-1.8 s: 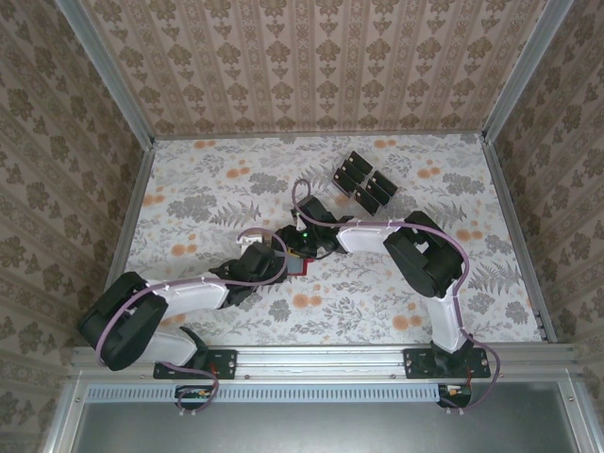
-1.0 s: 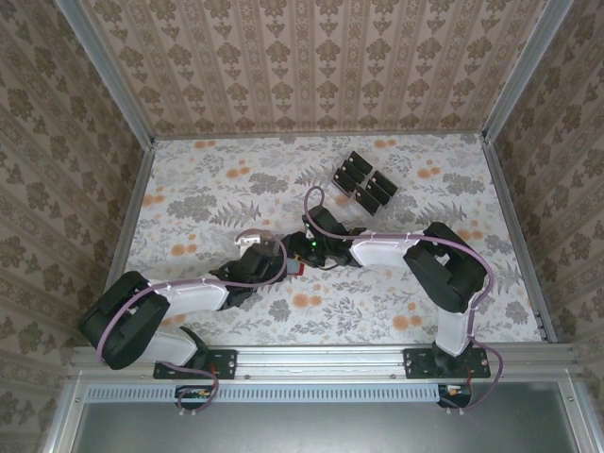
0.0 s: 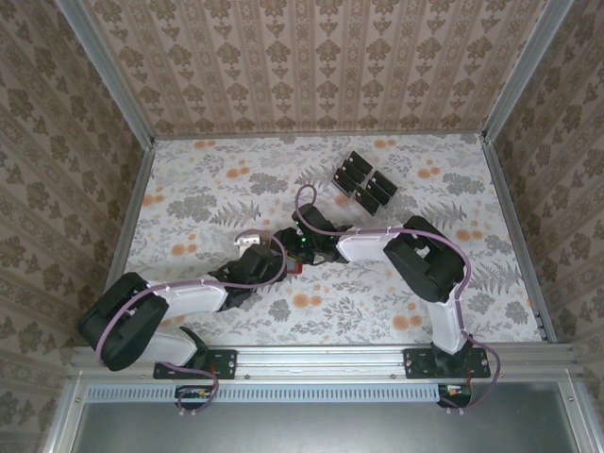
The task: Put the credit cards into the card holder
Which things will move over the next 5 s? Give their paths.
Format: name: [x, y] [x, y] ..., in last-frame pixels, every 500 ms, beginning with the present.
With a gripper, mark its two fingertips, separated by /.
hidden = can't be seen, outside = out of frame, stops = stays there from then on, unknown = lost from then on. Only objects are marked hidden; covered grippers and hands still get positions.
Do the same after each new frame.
red card holder: [274, 257] [268, 256] [264, 256] [261, 257] [260, 257] [260, 257] [260, 257] [259, 254] [258, 252] [274, 259] [290, 263]
robot's left gripper: [246, 264]/[277, 261] [234, 259]/[266, 253] [218, 272]/[248, 262] [210, 275]/[240, 263] [210, 275]/[240, 263] [210, 275]/[240, 263] [210, 275]/[240, 263] [211, 271]/[241, 258] [203, 264]/[232, 247] [203, 267]/[232, 251] [206, 268]/[235, 252]
robot's right gripper: [272, 247]/[285, 254] [267, 246]/[281, 253] [259, 249]/[273, 255] [259, 251]/[273, 256] [264, 258]/[279, 262] [267, 263]/[281, 266] [263, 260]/[274, 263] [260, 255]/[262, 256] [238, 252]/[254, 255] [250, 255]/[267, 259] [274, 265]/[291, 265]

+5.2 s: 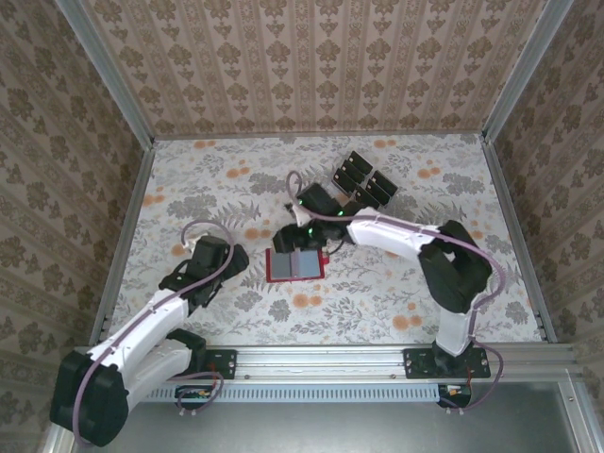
black credit card: [367, 201] [367, 201] [367, 201] [365, 201] [357, 200] [353, 195] [337, 206] [305, 241] [302, 256] stops
robot's left gripper: [209, 269]/[238, 254] [222, 269]/[252, 257] [225, 266]/[255, 256] [226, 267]/[257, 257] [227, 266]/[258, 256] [228, 266]/[259, 256] [229, 263]/[260, 254] [231, 261]/[262, 253] [234, 261]/[265, 254] [244, 260]/[275, 256] [238, 268]/[270, 265]
robot's right gripper: [277, 248]/[294, 246] [347, 190]/[364, 189] [361, 195]/[374, 191] [365, 199]/[373, 195] [364, 199]/[366, 198] [364, 200]/[365, 200] [348, 190]/[349, 190] [303, 243]/[304, 243] [307, 258]/[308, 258] stops

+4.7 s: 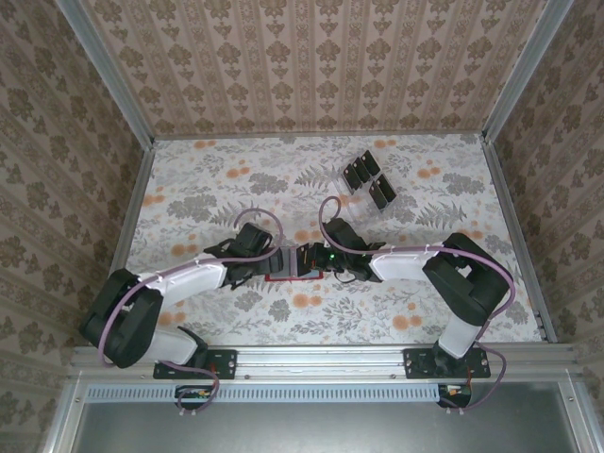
black credit card: [304, 260] [303, 258] [300, 256] [295, 253] [295, 254] [295, 256] [294, 258] [294, 259] [291, 260] stops
robot's left gripper: [243, 262]/[274, 259] [237, 269]/[269, 264] [236, 269]/[268, 264] [236, 269]/[268, 264] [236, 269]/[268, 264] [236, 269]/[268, 264] [236, 269]/[268, 264] [236, 269]/[268, 264] [236, 269]/[268, 264] [236, 269]/[268, 264] [228, 270]/[260, 263]
robot's right gripper: [307, 258]/[308, 258] [307, 257]/[307, 258] [304, 254]/[305, 255] [299, 249]/[299, 250] [299, 253]/[300, 253] [300, 255]/[300, 255] [299, 257]/[299, 257] [299, 260]/[299, 260] [296, 261]/[296, 261] [290, 260]/[291, 260] [282, 255]/[293, 260]

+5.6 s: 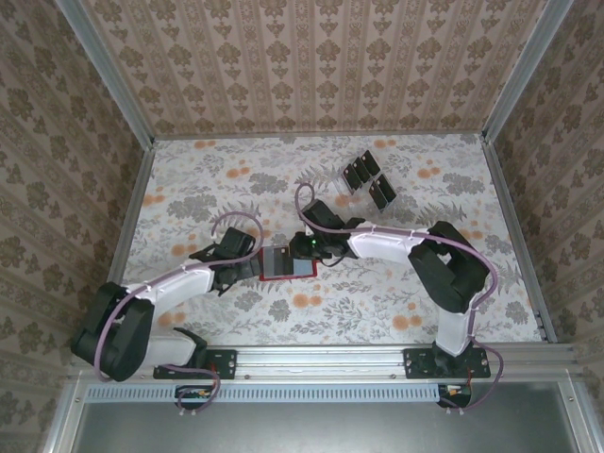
red card holder: [288, 262] [288, 262] [286, 263] [287, 263] [293, 265] [297, 266] [299, 267] [299, 267] [298, 267] stops
robot's left gripper: [220, 271]/[252, 263] [220, 272]/[252, 264] [220, 272]/[252, 264] [220, 272]/[252, 264] [221, 271]/[252, 264] [223, 269]/[254, 260] [228, 268]/[260, 261] [237, 269]/[268, 265] [236, 271]/[268, 267] [250, 270]/[281, 269] [261, 271]/[292, 273]
robot's right gripper: [292, 252]/[298, 253] [295, 258]/[298, 258] [287, 259]/[290, 259] [278, 261]/[281, 261] [280, 263]/[292, 262] [292, 266]/[303, 265] [294, 255]/[310, 253] [297, 256]/[313, 253] [288, 259]/[304, 258] [282, 258]/[297, 260] [280, 258]/[295, 260]

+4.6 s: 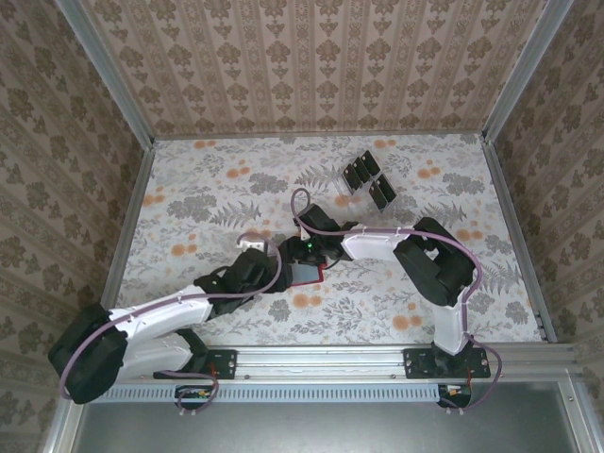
red card holder: [293, 268] [293, 268] [293, 268] [288, 268] [287, 268] [285, 268] [283, 267] stops
robot's left gripper: [254, 270]/[285, 270] [262, 269]/[294, 271] [260, 270]/[292, 271] [258, 271]/[290, 271] [258, 271]/[290, 271] [258, 271]/[290, 271] [251, 273]/[283, 271] [242, 275]/[274, 272] [241, 275]/[273, 272] [234, 270]/[266, 264] [220, 275]/[252, 267]
robot's right gripper: [281, 258]/[296, 260] [280, 258]/[295, 260] [281, 257]/[295, 259] [285, 249]/[300, 252] [292, 259]/[307, 263] [288, 257]/[303, 261] [282, 255]/[296, 260] [282, 256]/[296, 261] [279, 256]/[294, 260] [263, 250]/[277, 254] [250, 254]/[265, 257]

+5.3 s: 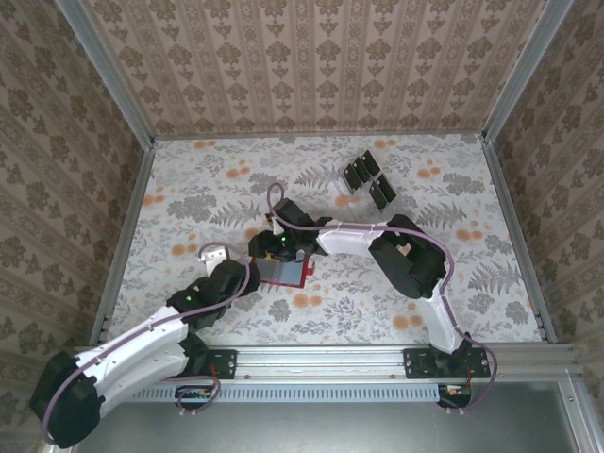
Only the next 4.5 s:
black credit card: [377, 195] hidden [377, 195] [377, 195] [377, 195] [364, 190] [361, 177] [357, 205] [343, 227] [302, 260]
robot's left gripper: [217, 277]/[249, 268] [228, 262]/[259, 254] [238, 259]/[268, 253] [239, 257]/[270, 251] [239, 258]/[270, 252] [239, 258]/[270, 252] [241, 258]/[271, 252] [251, 261]/[281, 257] [255, 262]/[287, 258] [233, 259]/[265, 252]
robot's right gripper: [251, 252]/[266, 255] [302, 192]/[318, 195] [369, 186]/[382, 186] [374, 190]/[383, 188] [375, 193]/[381, 192] [376, 191]/[376, 191] [369, 178]/[370, 178] [361, 200]/[362, 200] [348, 224]/[348, 224] [307, 255]/[307, 255]

